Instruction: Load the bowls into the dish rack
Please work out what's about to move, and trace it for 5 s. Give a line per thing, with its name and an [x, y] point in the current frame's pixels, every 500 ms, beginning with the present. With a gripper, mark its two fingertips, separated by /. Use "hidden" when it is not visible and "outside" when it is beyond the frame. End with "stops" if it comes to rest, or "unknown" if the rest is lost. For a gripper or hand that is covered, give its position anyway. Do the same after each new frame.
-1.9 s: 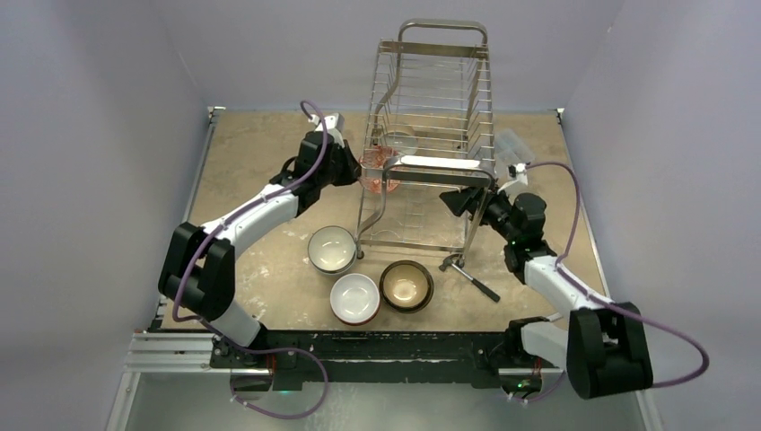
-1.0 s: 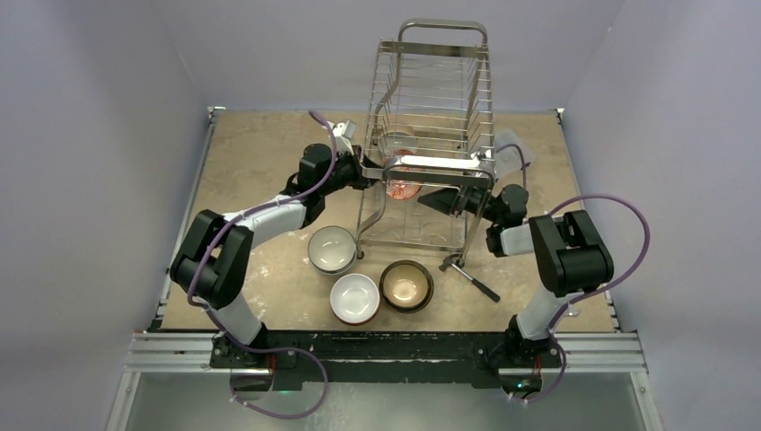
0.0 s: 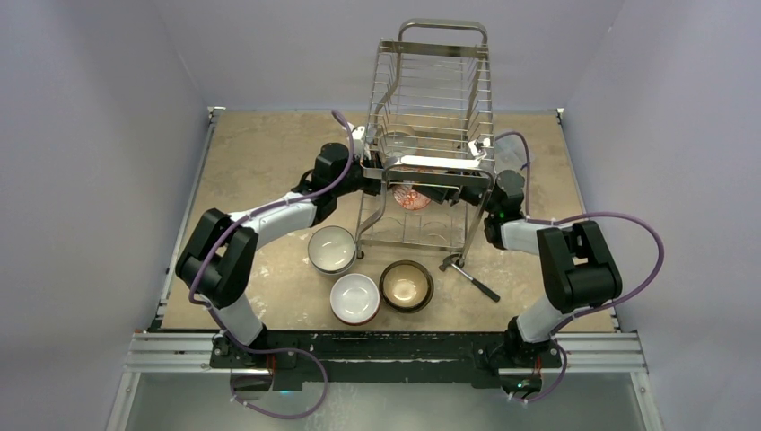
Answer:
red and blue patterned bowl: [413, 191] [413, 191] [416, 192] [427, 191] [441, 183] [450, 172] [460, 162] [462, 158] [456, 160] [449, 162] [443, 161]
robot's left gripper: [400, 180]/[402, 180] [403, 177]/[404, 177] [401, 176]/[405, 177] [387, 171]/[406, 176] [374, 165]/[395, 168] [367, 168]/[389, 170] [359, 177]/[380, 178] [359, 188]/[373, 188] [365, 194]/[366, 194] [359, 198]/[362, 198] [340, 171]/[367, 171]
robot's right gripper: [414, 185]/[421, 184] [416, 186]/[422, 184] [417, 189]/[424, 187] [426, 189]/[441, 184] [436, 185]/[454, 178] [447, 173]/[467, 165] [452, 167]/[472, 157] [452, 164]/[472, 152] [448, 170]/[467, 155] [441, 177]/[458, 158] [439, 174]/[453, 154]

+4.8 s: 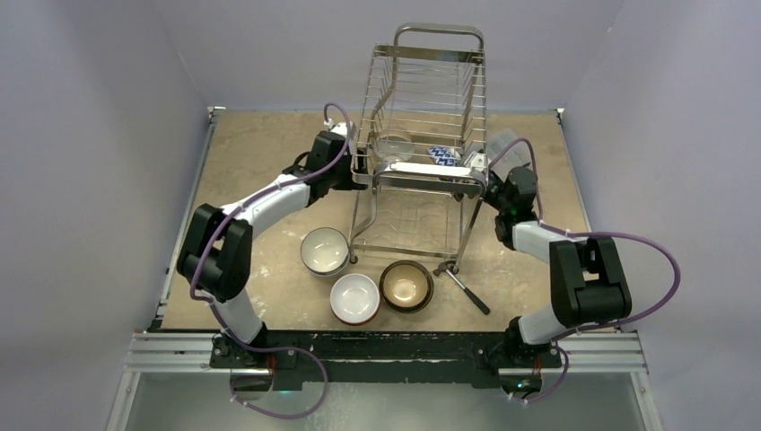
red and blue patterned bowl: [445, 162] [441, 159] [440, 153] stops
robot's left gripper: [347, 180]/[368, 181] [342, 171]/[368, 172] [343, 173]/[370, 173] [345, 173]/[371, 174] [346, 175]/[372, 176] [347, 174]/[372, 175] [348, 175]/[373, 176] [348, 175]/[373, 176] [347, 175]/[373, 176] [337, 165]/[364, 166] [321, 168]/[351, 167]
robot's right gripper: [439, 175]/[454, 156] [439, 171]/[451, 152] [439, 164]/[451, 145] [442, 160]/[451, 140] [441, 162]/[449, 141] [437, 163]/[443, 142] [437, 163]/[446, 137] [440, 156]/[454, 128] [444, 157]/[464, 131] [459, 153]/[491, 139] [473, 156]/[506, 158]

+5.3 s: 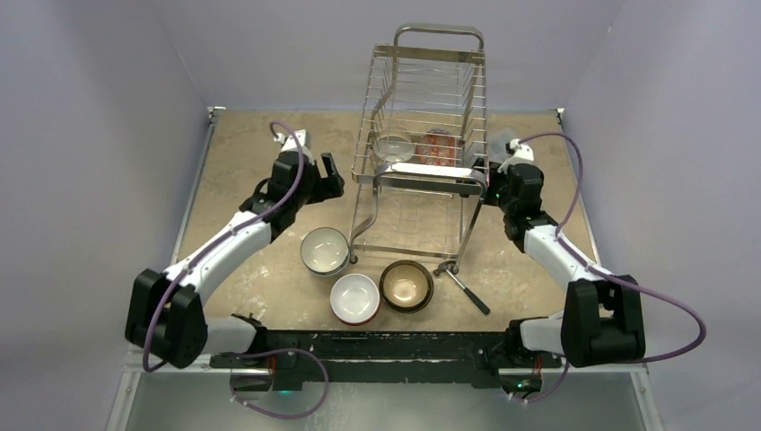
robot's left gripper: [313, 186]/[342, 181] [295, 214]/[322, 203] [284, 247]/[310, 233] [289, 254]/[313, 243] [293, 257]/[314, 248] [297, 254]/[317, 247] [297, 254]/[316, 247] [300, 253]/[311, 249] [303, 252]/[305, 251] [301, 234]/[302, 233] [295, 240]/[316, 233]
robot's right gripper: [459, 179]/[487, 184] [448, 213]/[466, 218] [458, 201]/[467, 204] [468, 185]/[480, 188] [460, 200]/[468, 202] [470, 198]/[470, 198] [473, 177]/[490, 180] [504, 135]/[536, 147] [528, 119]/[564, 134] [486, 127]/[520, 122] [475, 135]/[506, 125]

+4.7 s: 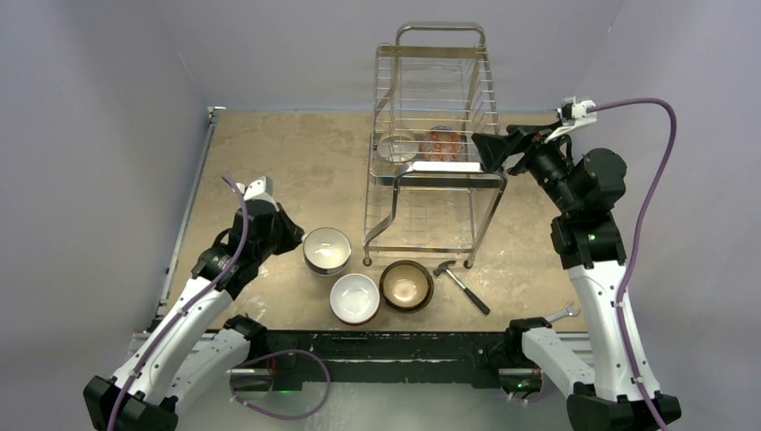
teal bowl with white interior: [327, 250] [327, 250] [324, 245] [315, 218] [319, 160] [343, 126] [353, 132] [333, 148] [313, 163] [333, 173] [354, 183]
robot's left gripper: [300, 231]/[302, 230] [299, 246]/[318, 239] [307, 251]/[309, 250] [296, 227]/[298, 226] [296, 156]/[298, 155] [325, 122]/[327, 122] [342, 118]/[344, 117] [318, 121]/[320, 120] [288, 168]/[291, 167] [300, 204]/[302, 203] [332, 188]/[334, 188]
robot's right gripper: [477, 132]/[509, 124] [475, 135]/[506, 125] [475, 135]/[505, 126] [468, 136]/[495, 126] [454, 136]/[476, 124] [403, 132]/[420, 118] [368, 116]/[389, 107] [374, 117]/[402, 107] [484, 83]/[523, 89] [521, 149]/[542, 170] [466, 175]/[485, 182]

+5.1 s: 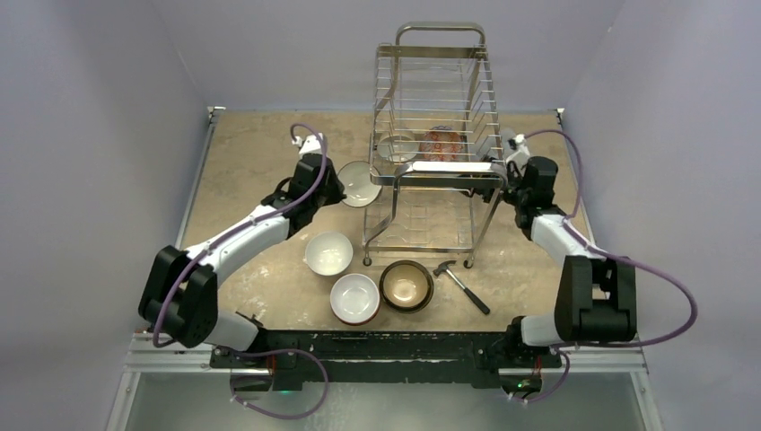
teal bowl with white interior: [358, 185] [377, 174] [392, 172] [400, 182] [405, 189] [410, 190] [424, 189] [440, 180] [452, 166] [451, 162] [447, 161]
robot's left gripper: [340, 187]/[342, 186] [365, 170]/[367, 170] [381, 172]/[382, 172] [390, 180]/[391, 180] [390, 180]/[392, 180] [387, 178]/[395, 179] [381, 170]/[403, 175] [369, 169]/[396, 173] [365, 170]/[392, 175] [370, 171]/[396, 177] [372, 172]/[397, 178]
robot's right gripper: [452, 181]/[470, 185] [419, 192]/[433, 190] [408, 190]/[418, 185] [408, 181]/[419, 178] [410, 180]/[417, 180] [411, 184]/[422, 181] [423, 185]/[439, 179] [447, 173]/[464, 167] [451, 169]/[468, 159] [449, 169]/[465, 152] [447, 169]/[461, 149]

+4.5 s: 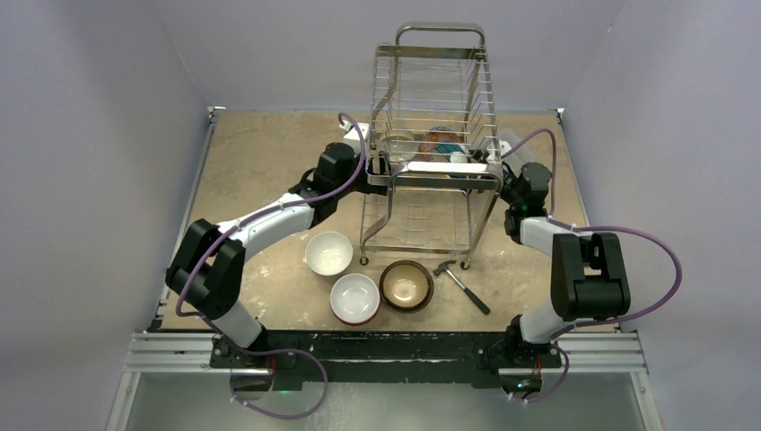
teal bowl with white interior: [451, 162] [447, 161] [444, 160] [440, 160] [437, 160] [435, 160] [436, 160] [438, 161] stops
robot's right gripper: [449, 169]/[465, 152] [447, 168]/[461, 148] [443, 167]/[454, 146] [437, 174]/[444, 151] [435, 170]/[441, 148] [439, 173]/[446, 150] [440, 177]/[446, 154] [440, 176]/[446, 154] [438, 183]/[448, 153] [442, 179]/[457, 150] [450, 171]/[470, 144]

